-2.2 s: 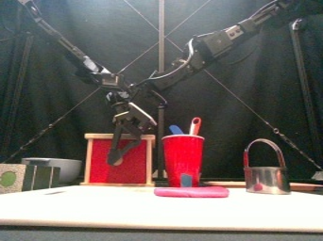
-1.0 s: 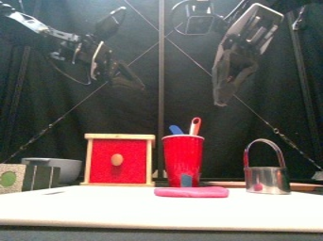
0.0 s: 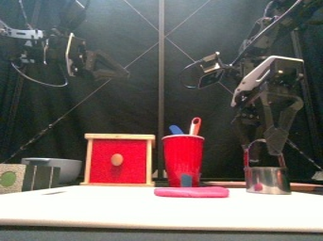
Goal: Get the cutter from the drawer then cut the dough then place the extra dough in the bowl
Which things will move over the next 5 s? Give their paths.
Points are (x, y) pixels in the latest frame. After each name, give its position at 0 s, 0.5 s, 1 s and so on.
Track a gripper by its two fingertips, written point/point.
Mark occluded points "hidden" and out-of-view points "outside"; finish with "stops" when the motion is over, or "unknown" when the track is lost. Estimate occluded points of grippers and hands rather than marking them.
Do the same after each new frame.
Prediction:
round metal cutter with handle: (267, 170) (238, 162) (209, 154) (196, 155) (194, 161) stops
robot's left gripper: (126, 68)/(127, 66) (125, 76)/(126, 75) (127, 88)/(128, 87) (116, 93)/(117, 92) (111, 92)/(112, 91) (111, 93)/(112, 92) (111, 93)/(111, 92) (120, 89)/(120, 87) (141, 84)/(143, 68) (168, 98)/(170, 82) (165, 122)/(167, 108)
robot's right gripper: (263, 148)/(245, 156) (258, 147)/(250, 151) (208, 122)/(205, 128) (183, 133)/(182, 139) (187, 136)/(185, 141) (182, 139)/(181, 145) (182, 135)/(178, 148) (184, 90)/(177, 108) (200, 88)/(192, 101) (224, 87)/(211, 106) (212, 122)/(201, 138)

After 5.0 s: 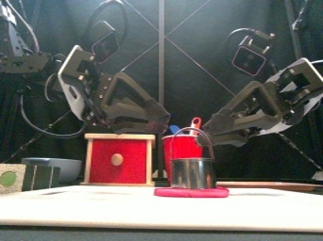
robot's left gripper: (165, 122)/(167, 108) (175, 140)/(179, 131) (177, 144)/(181, 136) (178, 149)/(182, 142) (176, 155)/(179, 151) (175, 159)/(178, 155) (175, 161)/(178, 158) (176, 165)/(178, 161) (174, 181)/(175, 180) (173, 182)/(175, 181) (173, 183)/(174, 183)
robot's right gripper: (212, 122)/(201, 138) (215, 132)/(204, 147) (212, 134)/(204, 146) (213, 147)/(206, 155) (211, 147)/(204, 155) (216, 163)/(210, 168) (222, 176)/(217, 179) (231, 186)/(225, 189) (234, 193)/(227, 195) (231, 192)/(224, 194) (229, 192)/(222, 194)

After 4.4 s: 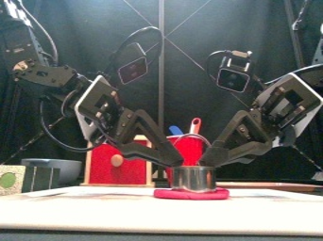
robot's left gripper: (173, 181)/(175, 180) (173, 183)/(174, 182) (171, 186)/(173, 186) (168, 192)/(171, 192) (168, 194)/(170, 194) (169, 194)/(171, 194) (174, 179)/(176, 178) (176, 162)/(177, 156) (182, 126)/(183, 118) (162, 141)/(160, 138) (167, 171)/(167, 173)
robot's right gripper: (232, 192)/(225, 194) (229, 193)/(222, 194) (228, 192)/(221, 194) (225, 193)/(218, 194) (225, 195)/(219, 195) (226, 197)/(220, 197) (226, 184)/(219, 186) (213, 164)/(203, 173) (198, 139)/(188, 152) (186, 141)/(180, 151) (188, 131)/(182, 145)

